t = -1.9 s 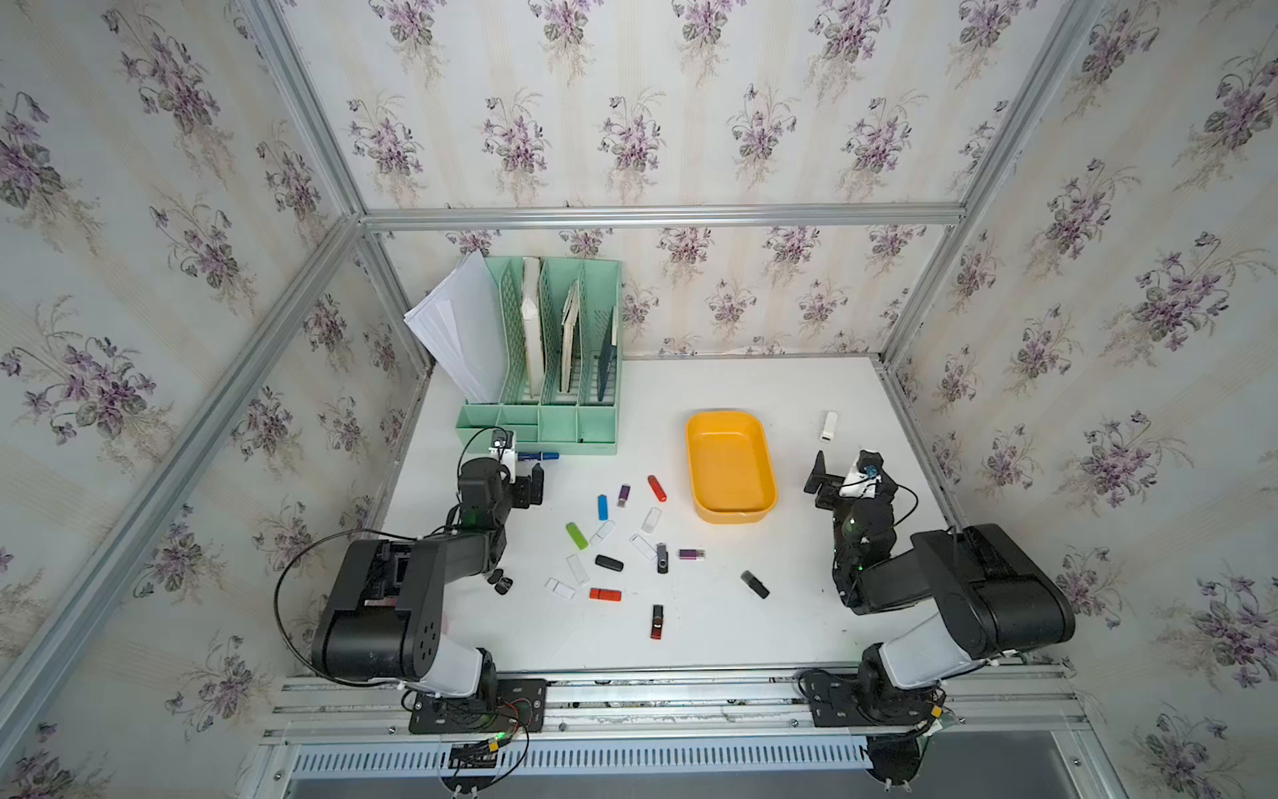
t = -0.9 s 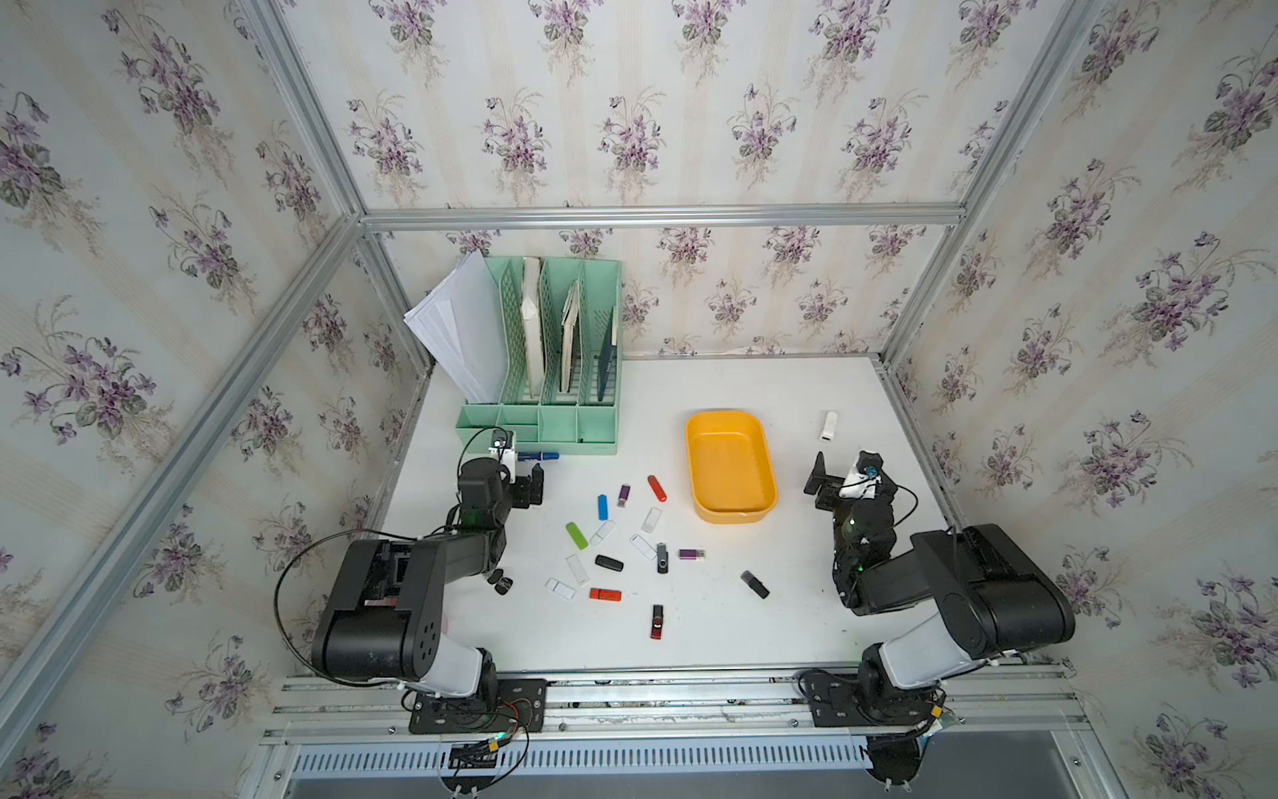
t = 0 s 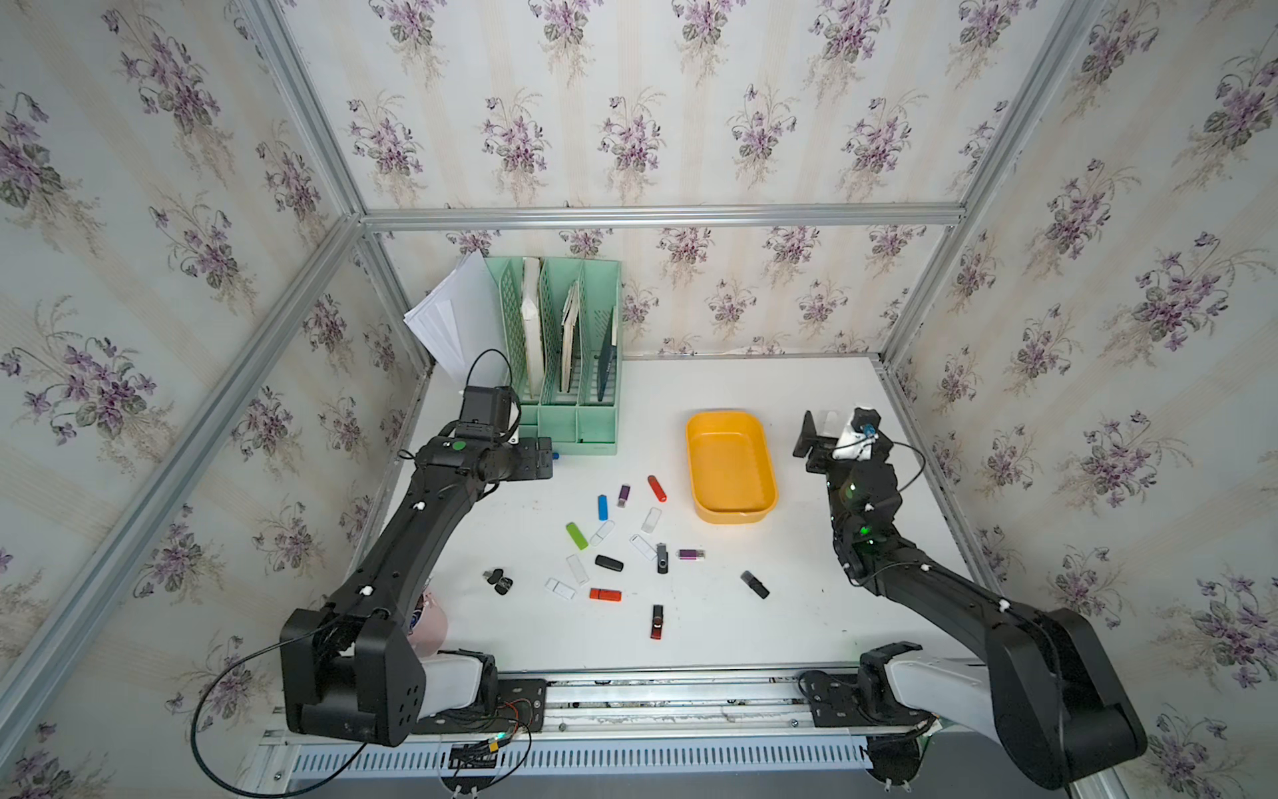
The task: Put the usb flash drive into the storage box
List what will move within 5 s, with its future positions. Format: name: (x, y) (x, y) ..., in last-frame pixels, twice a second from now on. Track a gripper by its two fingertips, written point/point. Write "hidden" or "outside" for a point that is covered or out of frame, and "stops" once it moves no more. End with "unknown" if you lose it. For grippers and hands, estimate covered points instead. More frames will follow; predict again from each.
robot's left gripper: (496, 460)/(548, 457) (515, 506)/(565, 498) (526, 515)/(575, 506) (531, 522)/(580, 513) (533, 524)/(581, 516) (536, 527)/(584, 518) (539, 529)/(587, 521) (541, 533)/(589, 525) stops
robot's right gripper: (806, 412)/(861, 418) (724, 493)/(767, 483) (729, 562)/(765, 555) (734, 583)/(768, 578) (735, 588)/(761, 583) (739, 585)/(755, 582) (740, 585)/(751, 583) (732, 561)/(743, 559) (719, 484)/(730, 482) (720, 454)/(729, 452) (712, 450)/(721, 448)

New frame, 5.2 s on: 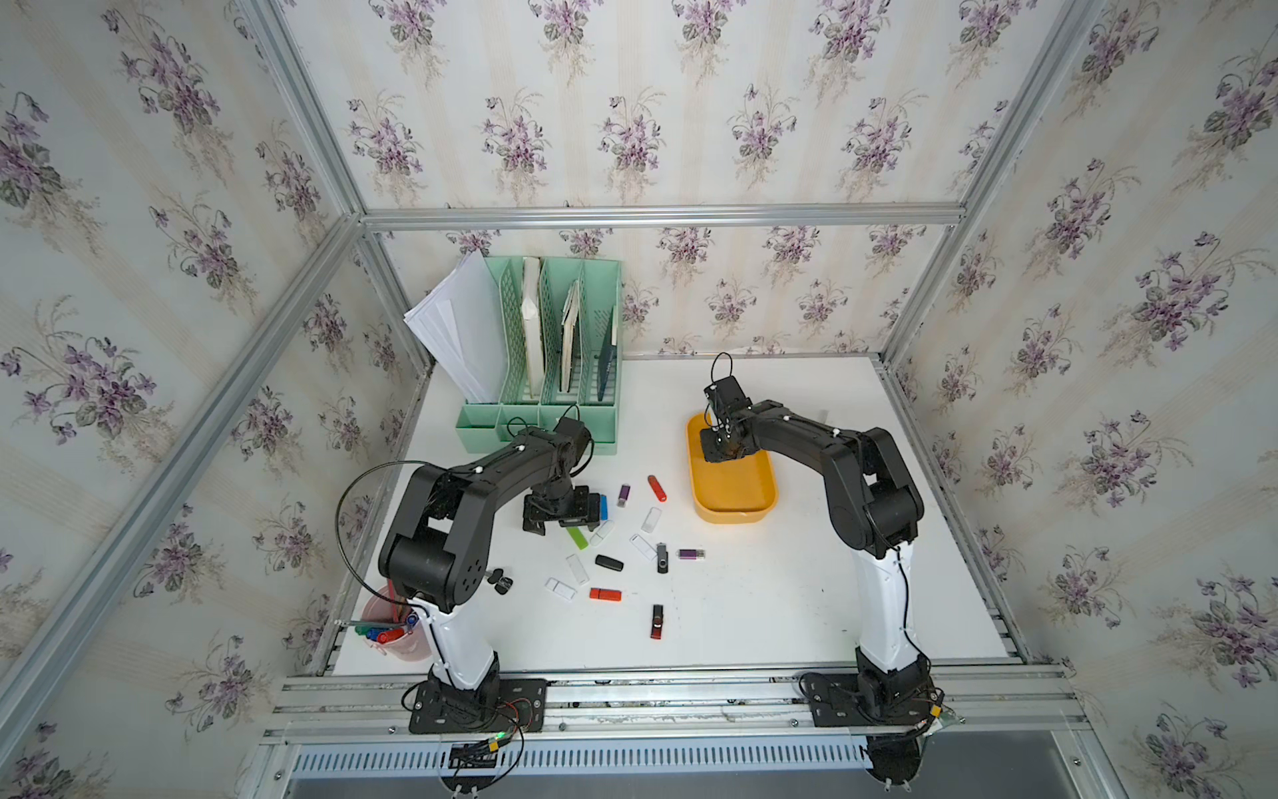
robot's right gripper: (712, 452)/(721, 450) (704, 450)/(733, 445) (730, 441)/(767, 437) (692, 516)/(731, 503) (658, 607)/(694, 591) (649, 627)/(679, 615) (645, 628)/(671, 617) (653, 620)/(667, 614) (659, 613)/(670, 609) (683, 540)/(693, 538) (728, 459)/(738, 458)

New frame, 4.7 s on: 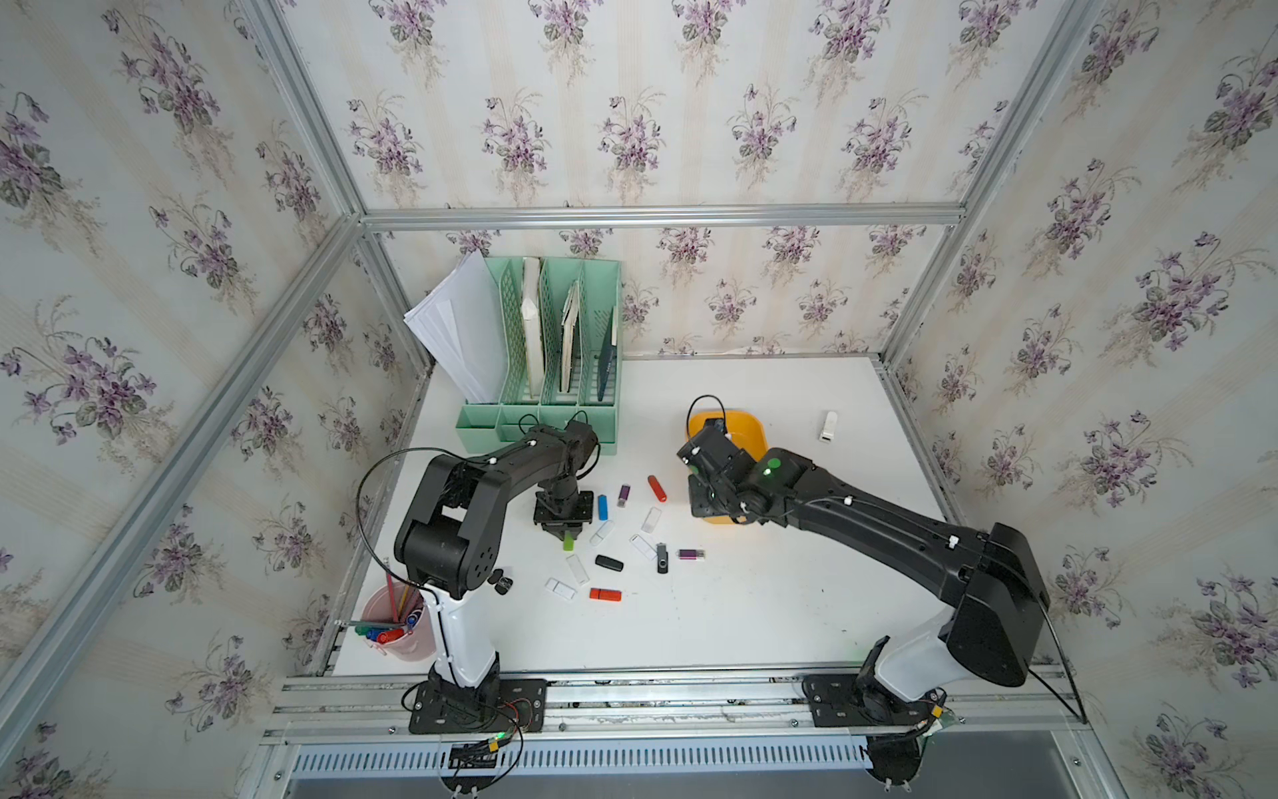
green usb flash drive: (569, 537) (569, 537) (569, 537) (569, 537) (574, 521) (599, 485) (645, 461) (680, 464) (696, 473) (707, 478) (710, 481)
robot's left gripper: (565, 541)/(575, 541) (565, 540)/(575, 540) (565, 540)/(575, 540) (565, 539)/(575, 539) (568, 522)/(578, 522) (594, 478)/(603, 478) (642, 457)/(651, 459) (683, 464)/(692, 466) (701, 469)/(709, 471) (706, 474)/(715, 475) (707, 479)/(719, 482)
robot's right gripper: (701, 493)/(712, 492) (728, 457)/(737, 456) (736, 460)/(745, 459) (730, 443)/(751, 440) (794, 444)/(826, 447) (780, 484)/(814, 486) (768, 490)/(802, 493) (788, 482)/(825, 491) stops

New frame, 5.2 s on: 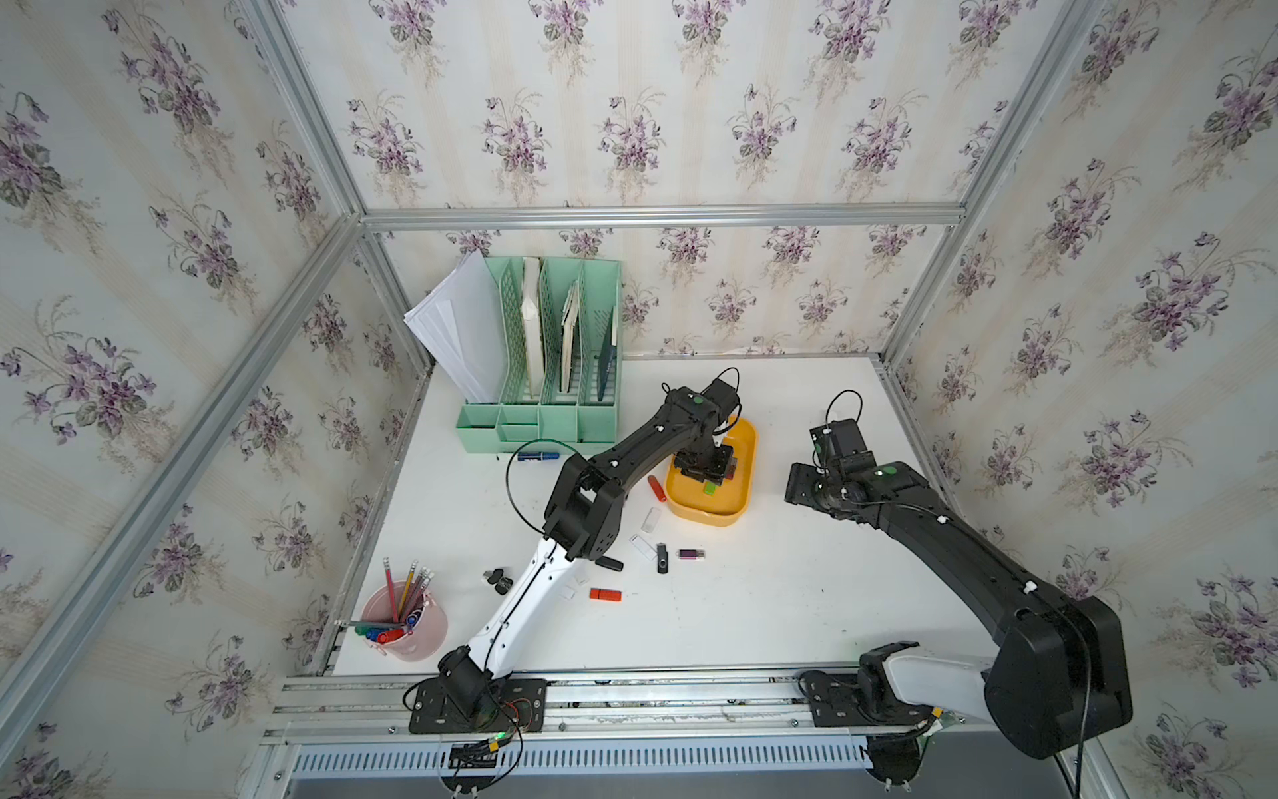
robot's left gripper: (705, 477)/(723, 481) (639, 456)/(670, 461) (588, 501)/(619, 504) (587, 502)/(613, 506) (586, 505)/(612, 508) stops
robot's right gripper: (789, 486)/(827, 497) (762, 498)/(801, 504) (715, 536)/(755, 535) (688, 553)/(730, 548) (664, 552)/(704, 541) (660, 558)/(698, 546) (666, 565)/(700, 553) (679, 556)/(706, 547) (683, 555)/(702, 548) stops

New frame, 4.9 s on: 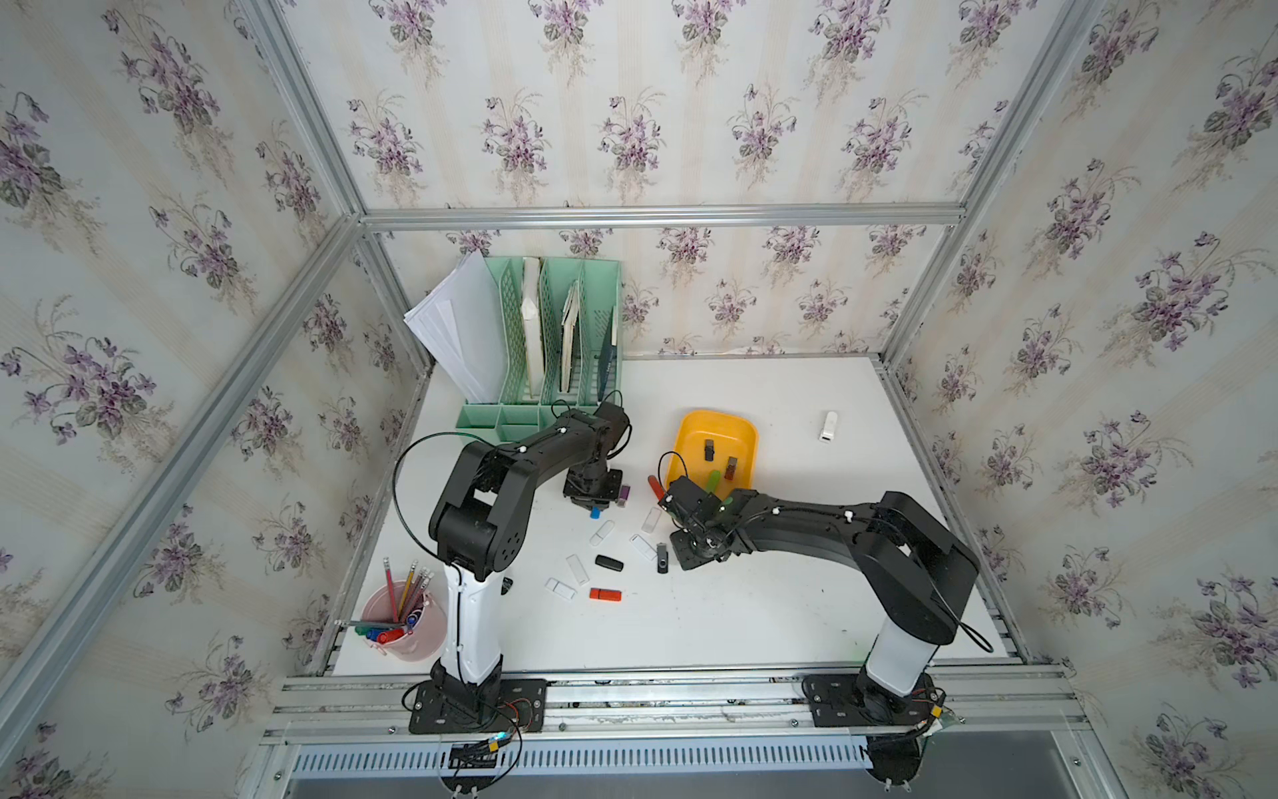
blue usb flash drive: (597, 507) (597, 507) (597, 507) (597, 507) (597, 507) (600, 497) (619, 475) (657, 457) (692, 465) (698, 475) (699, 481)
robot's left gripper: (593, 507)/(603, 509) (593, 507)/(603, 509) (593, 507)/(603, 508) (593, 507)/(603, 508) (593, 507)/(603, 508) (595, 498)/(604, 499) (600, 469)/(610, 470) (657, 452)/(668, 455) (690, 460)/(700, 463) (697, 472)/(707, 475) (694, 477)/(707, 480)
robot's right gripper: (686, 554)/(695, 550) (686, 544)/(695, 541) (704, 484)/(714, 482) (712, 459)/(721, 457) (717, 452)/(725, 451) (716, 453)/(725, 452) (717, 437)/(735, 435) (780, 438)/(800, 440) (793, 459)/(814, 463) stops

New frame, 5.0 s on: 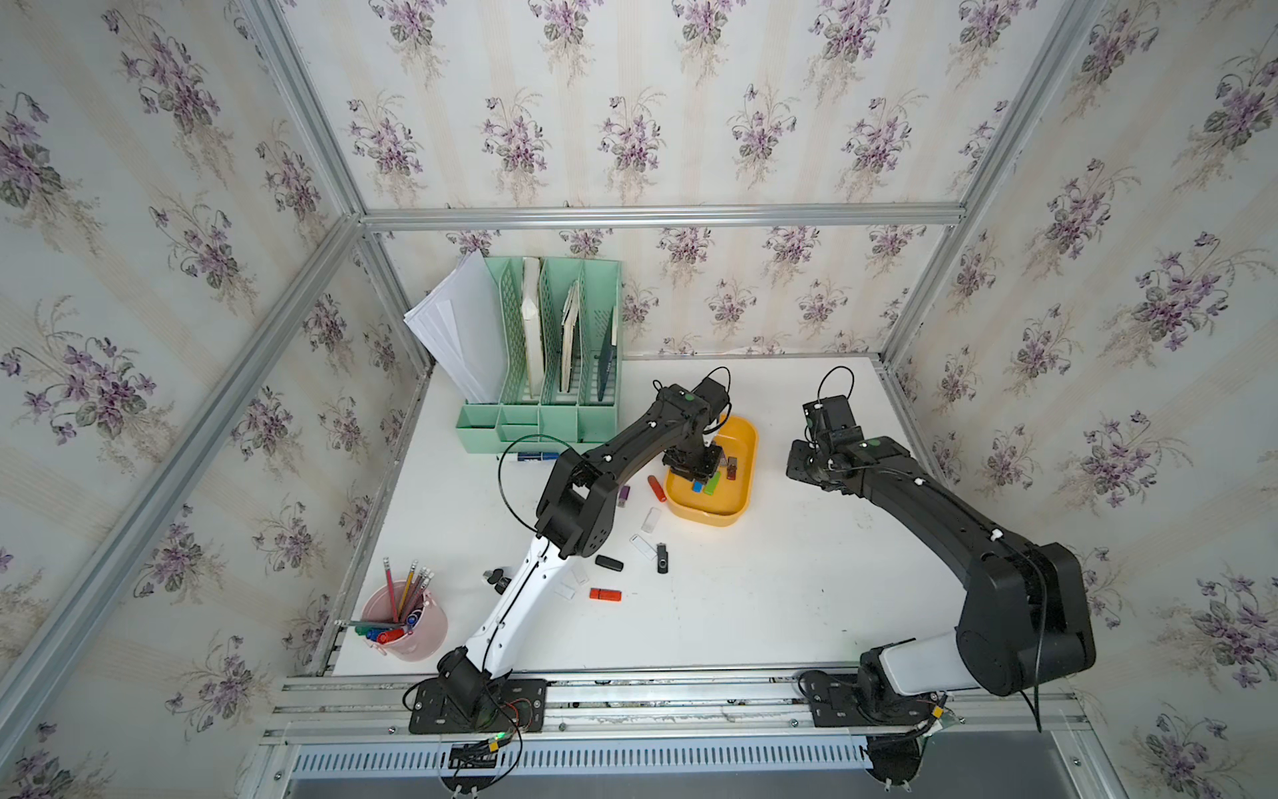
robot's left gripper: (694, 476)/(708, 480) (664, 437)/(694, 443) (575, 517)/(612, 522) (584, 523)/(615, 528) (587, 526)/(609, 530) (585, 527)/(610, 531) (582, 533)/(608, 536) (580, 538)/(609, 542) (584, 539)/(605, 542) stops
robot's right gripper: (794, 463)/(814, 469) (759, 473)/(784, 475) (700, 524)/(730, 518) (681, 554)/(711, 545) (662, 563)/(690, 555) stops

